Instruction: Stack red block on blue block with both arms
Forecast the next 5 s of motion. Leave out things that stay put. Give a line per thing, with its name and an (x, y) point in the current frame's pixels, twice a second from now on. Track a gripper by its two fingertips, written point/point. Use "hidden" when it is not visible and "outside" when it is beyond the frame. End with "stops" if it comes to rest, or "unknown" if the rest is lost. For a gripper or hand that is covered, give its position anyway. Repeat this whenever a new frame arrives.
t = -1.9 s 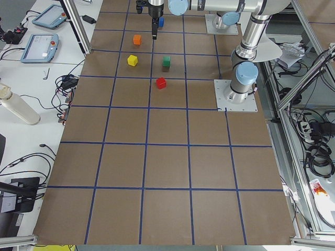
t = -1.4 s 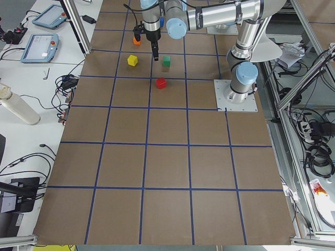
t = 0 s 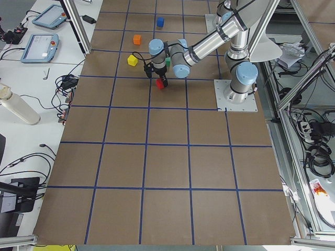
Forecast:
red block: (161, 83) (156, 79) (152, 61) (153, 50) (156, 49) (159, 48) stops
robot's left gripper: (166, 87)/(161, 77) (160, 84)/(158, 78) (153, 64)/(153, 59) (153, 44)/(154, 38) (158, 45)/(158, 40) (159, 48)/(159, 41) (152, 44)/(152, 34) (147, 47)/(147, 38) (148, 50)/(148, 39) (150, 51)/(151, 41) (151, 50)/(152, 40)
robot's right gripper: outside outside outside outside outside outside outside (159, 19)/(160, 11) (157, 42)/(158, 34) (158, 48)/(159, 40) (159, 51)/(159, 43)

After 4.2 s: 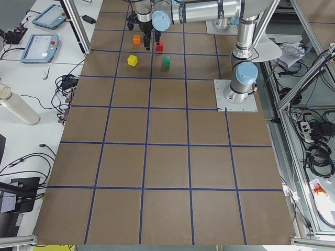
red block: (160, 47) (160, 47) (160, 47) (159, 43) (158, 29) hidden hidden hidden (160, 16) stops
robot's left gripper: (149, 50)/(149, 40) (150, 51)/(151, 41) (152, 48)/(153, 37) (153, 45)/(154, 34) stops
robot's right gripper: (158, 45)/(159, 37) (159, 49)/(159, 41) (159, 52)/(159, 44) (159, 51)/(159, 46) (156, 35)/(157, 30) (154, 15)/(155, 11) (157, 16)/(158, 12) (159, 18)/(160, 14) stops

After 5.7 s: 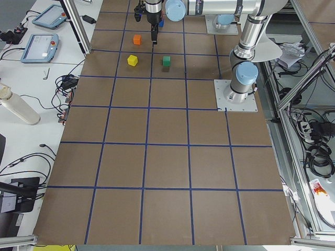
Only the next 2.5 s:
robot's right gripper: (158, 19)/(159, 15) (158, 19)/(159, 13) (153, 12)/(154, 5) (157, 7)/outside outside outside

